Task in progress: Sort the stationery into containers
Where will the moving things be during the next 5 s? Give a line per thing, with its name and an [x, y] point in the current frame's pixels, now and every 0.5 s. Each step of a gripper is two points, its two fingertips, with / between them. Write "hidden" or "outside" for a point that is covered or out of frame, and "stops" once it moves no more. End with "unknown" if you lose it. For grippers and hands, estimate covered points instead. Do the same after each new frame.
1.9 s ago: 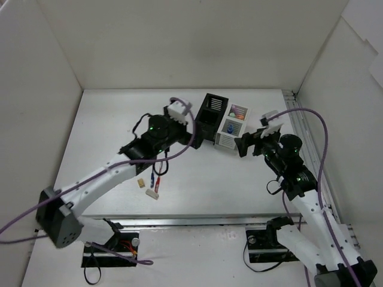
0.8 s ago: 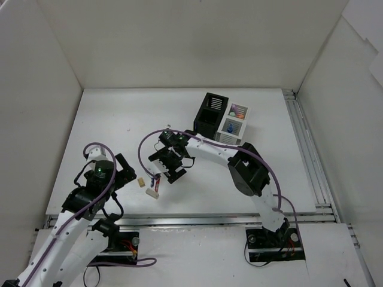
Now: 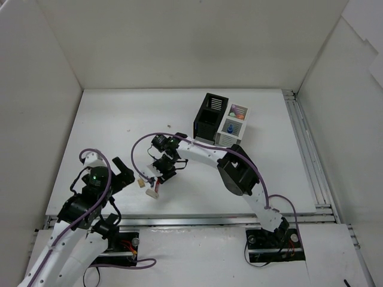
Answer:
red pen: [159, 177] [160, 178] [165, 180] [172, 182] [175, 184] [179, 159] [195, 109] [206, 106] [207, 120] [205, 123] [205, 123]
robot's left gripper: [113, 182]/[132, 171] [109, 183]/[127, 172] [104, 187]/[121, 173] [102, 189]/[118, 174] [101, 189]/[118, 174] [103, 187]/[121, 173] [115, 176]/[134, 166] [133, 170]/[153, 167] [140, 172]/[160, 170] [149, 174]/[163, 174] [156, 176]/[157, 176]
robot's right gripper: [162, 181]/[158, 177] [162, 182]/[159, 180] [168, 183]/[165, 181] [176, 187]/[169, 181] [173, 188]/[173, 188] [176, 163]/[176, 163] [192, 104]/[193, 104] [205, 100]/[205, 100] [201, 113]/[210, 108] [206, 106]/[222, 95] [212, 106]/[230, 96]

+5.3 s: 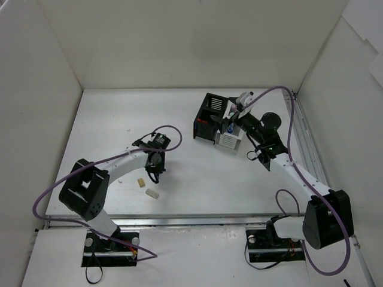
blue pen: [158, 169] [174, 165] [180, 172] [182, 173] [186, 147] [198, 111] [205, 111] [205, 116] stops
small tan eraser: [141, 182] [141, 182] [141, 182] [141, 182] [141, 182] [141, 182] [141, 182] [141, 182] [142, 181] [147, 168] [155, 151]
robot's left gripper: [159, 173]/[160, 173] [175, 168]/[175, 168] [180, 176]/[180, 176] [180, 175]/[180, 175] [158, 160]/[175, 160] [116, 162]/[136, 153] [121, 175]/[140, 166] [127, 178]/[146, 168] [133, 184]/[151, 175] [141, 183]/[147, 180] [156, 147]/[158, 146]
robot's right gripper: [211, 115]/[227, 99] [198, 160]/[194, 137] [190, 178]/[182, 165] [180, 173]/[180, 173] [180, 150]/[180, 150] [199, 103]/[200, 103] [203, 107]/[204, 106] [200, 113]/[211, 104] [202, 110]/[220, 96] [213, 124]/[234, 115] [224, 128]/[247, 122]

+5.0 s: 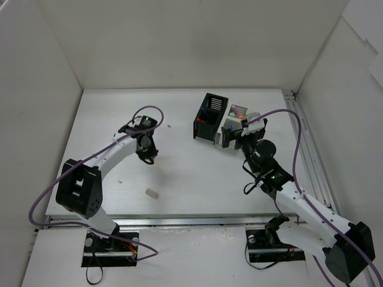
small tan eraser: [153, 157] [191, 98] hidden hidden hidden hidden hidden hidden hidden hidden hidden
robot's left gripper: [152, 158]/[154, 158] [194, 93]/[196, 94] [213, 88]/[215, 88] [214, 94]/[216, 94] [212, 92]/[225, 96] [158, 86]/[180, 88] [110, 174]/[130, 163] [104, 181]/[123, 167] [105, 180]/[124, 166] [110, 171]/[129, 159] [111, 169]/[130, 157]
robot's right gripper: [222, 127]/[244, 121] [237, 130]/[260, 131] [240, 132]/[263, 134] [241, 133]/[264, 135] [240, 133]/[262, 134] [204, 143]/[223, 131] [154, 192]/[162, 173] [151, 192]/[152, 190] [185, 124]/[187, 123] [206, 93]/[208, 92] [207, 102]/[217, 96]

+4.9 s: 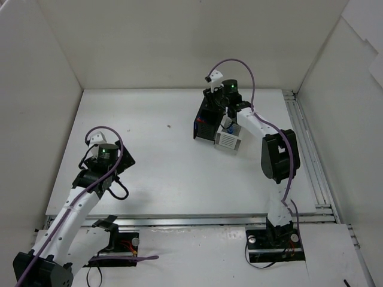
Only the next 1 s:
robot's left gripper: [110, 169]/[129, 158] [112, 167]/[131, 156] [106, 157]/[126, 147]
robot's right gripper: [207, 101]/[213, 97] [215, 102]/[233, 95] [260, 125]/[282, 132]

